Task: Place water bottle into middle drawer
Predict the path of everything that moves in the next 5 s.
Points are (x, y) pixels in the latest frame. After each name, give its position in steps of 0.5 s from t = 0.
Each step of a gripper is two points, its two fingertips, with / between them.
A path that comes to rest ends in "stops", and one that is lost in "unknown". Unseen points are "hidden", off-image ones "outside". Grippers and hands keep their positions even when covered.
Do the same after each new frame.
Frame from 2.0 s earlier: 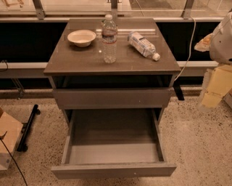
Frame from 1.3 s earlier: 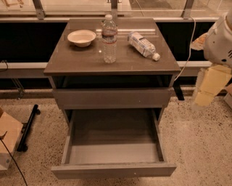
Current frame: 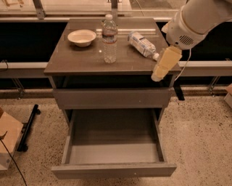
clear water bottle with red-striped label: (109, 40) (109, 40) (109, 40) (109, 40) (109, 40) (109, 40) (109, 40) (108, 40) (104, 40) (106, 39) (111, 39)
robot gripper with yellow fingers: (155, 79)/(162, 30) (154, 79)/(162, 30) (144, 75)/(155, 31) (129, 69)/(144, 31) (119, 63)/(135, 31) (110, 58)/(125, 29) (101, 53)/(116, 28) (95, 47)/(109, 27) (96, 41)/(104, 30) (99, 40)/(106, 29) (103, 40)/(110, 28)

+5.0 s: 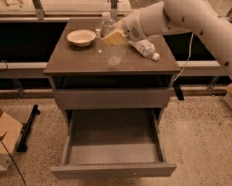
clear water bottle with red-striped label: (111, 39) (116, 57) (120, 78) (116, 93) (115, 103) (113, 110) (113, 110) (116, 116) (117, 120) (119, 126) (120, 129)
robot gripper with yellow fingers: (103, 40)/(110, 28) (108, 59)/(115, 44) (110, 81)/(118, 65) (107, 96)/(115, 80) (106, 105)/(115, 90) (105, 111)/(114, 98) (105, 112)/(114, 98) (108, 117)/(116, 105) (110, 122)/(118, 110) (112, 127)/(120, 115) (114, 130)/(122, 119)

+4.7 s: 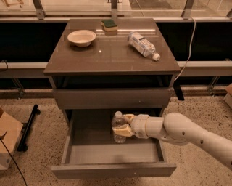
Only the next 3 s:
clear water bottle with red-striped label: (119, 128) (121, 130) (123, 133) (125, 136) (127, 139) stops
robot gripper with yellow fingers: (113, 129)/(121, 117) (114, 131)/(123, 120) (117, 134)/(125, 124) (119, 137)/(128, 127) (122, 141)/(130, 131) stops

